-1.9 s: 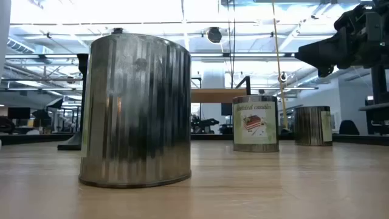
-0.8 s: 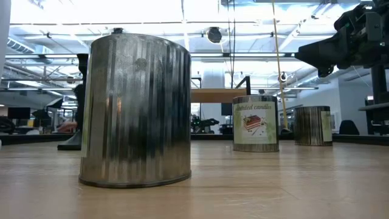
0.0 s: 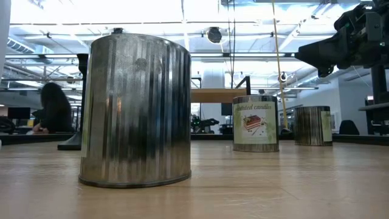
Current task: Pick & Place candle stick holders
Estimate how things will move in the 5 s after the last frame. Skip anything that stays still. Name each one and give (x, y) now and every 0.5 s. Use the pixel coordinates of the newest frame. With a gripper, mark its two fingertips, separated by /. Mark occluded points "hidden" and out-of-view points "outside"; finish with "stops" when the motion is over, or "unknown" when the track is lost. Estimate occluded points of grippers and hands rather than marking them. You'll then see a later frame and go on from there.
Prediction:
robot's left gripper: outside outside outside outside outside outside outside outside outside (66, 5)/(68, 1) (86, 6)/outside
robot's right gripper: (307, 61)/(303, 66) (307, 61)/(303, 66) (307, 61)/(303, 66) (307, 61)/(303, 66) (307, 61)/(303, 66) (307, 61)/(303, 66) (307, 61)/(303, 66) (307, 61)/(303, 66) (307, 60)/(303, 64) (308, 34)/(304, 40) outside

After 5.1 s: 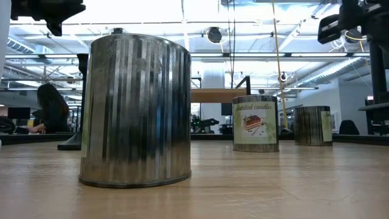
black candlestick holder: hidden hidden hidden hidden hidden (313, 57) (264, 54) (224, 55) (224, 68) (224, 71) (225, 71)
robot's left gripper: (86, 6)/outside (86, 6)/outside (87, 6)/outside (87, 6)/outside (87, 7)/outside (87, 7)/outside (87, 6)/outside (87, 8)/(85, 1) (88, 10)/(86, 4) (88, 11)/(86, 5) (88, 21)/(85, 15)
robot's right gripper: outside outside outside outside outside outside (227, 13)/(227, 13) (212, 44)/(212, 44) (215, 62)/(215, 62) (214, 67)/(214, 67) (213, 68)/(217, 70)

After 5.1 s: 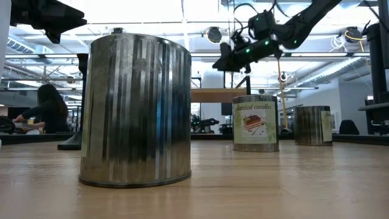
black candlestick holder: (80, 105) (80, 105) (80, 105) (81, 105) (81, 105) (83, 101) hidden hidden (184, 54) hidden hidden
robot's left gripper: (88, 22)/(85, 15) (103, 46)/(93, 36) (105, 60)/(94, 51) (105, 62)/(94, 53) (94, 102)/(85, 97) (95, 105)/(91, 104) (123, 54)/(123, 53) outside (189, 34)/(189, 34) (182, 59)/(183, 59) (184, 69)/(184, 69)
robot's right gripper: (215, 65)/(220, 68) (224, 50)/(229, 54) (236, 52)/(240, 56) (238, 56)/(241, 61) stops

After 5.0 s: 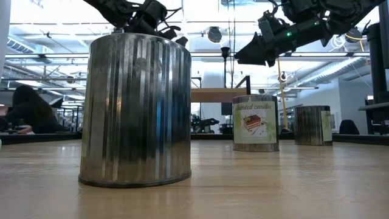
robot's left gripper: (184, 69)/(184, 69) (183, 70)/(184, 70) (180, 68)/(186, 66) (155, 32)/(159, 27) (87, 29)/(83, 18) (4, 56)/outside outside outside outside outside outside

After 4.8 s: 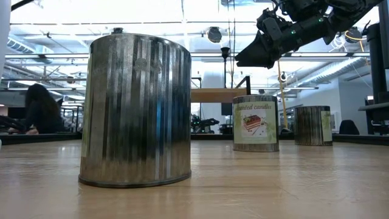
black candlestick holder: hidden hidden hidden hidden (113, 25) (136, 37) hidden hidden hidden hidden hidden
robot's left gripper: outside outside outside (6, 66)/(3, 65) (119, 11)/(118, 10) (142, 41)/(142, 41) (139, 72)/(139, 72) (140, 72)/(140, 72) (138, 73)/(138, 73) (137, 76)/(138, 76) (140, 74)/(141, 74)

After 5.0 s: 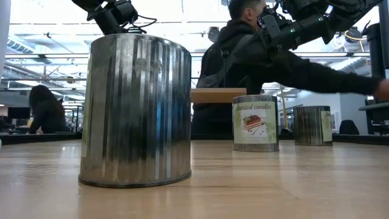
scented candle tin with green label: (256, 123) (256, 123) (256, 123) (256, 123) (257, 123) (262, 123) (249, 97) (228, 65) (225, 59) (226, 65) (227, 71)
robot's left gripper: (140, 74)/(141, 74) (137, 76)/(139, 75) (135, 67)/(139, 66) (134, 8)/(134, 1) (137, 35)/(136, 29) (132, 59)/(132, 54) stops
robot's right gripper: (236, 53)/(238, 59) (236, 53)/(238, 59) (236, 53)/(238, 59) (239, 52)/(238, 59) (257, 92)/(255, 97) (257, 108)/(257, 110) (254, 102)/(254, 102) (221, 30)/(221, 30) (234, 56)/(234, 56) (232, 66)/(232, 67) (230, 67)/(231, 68)

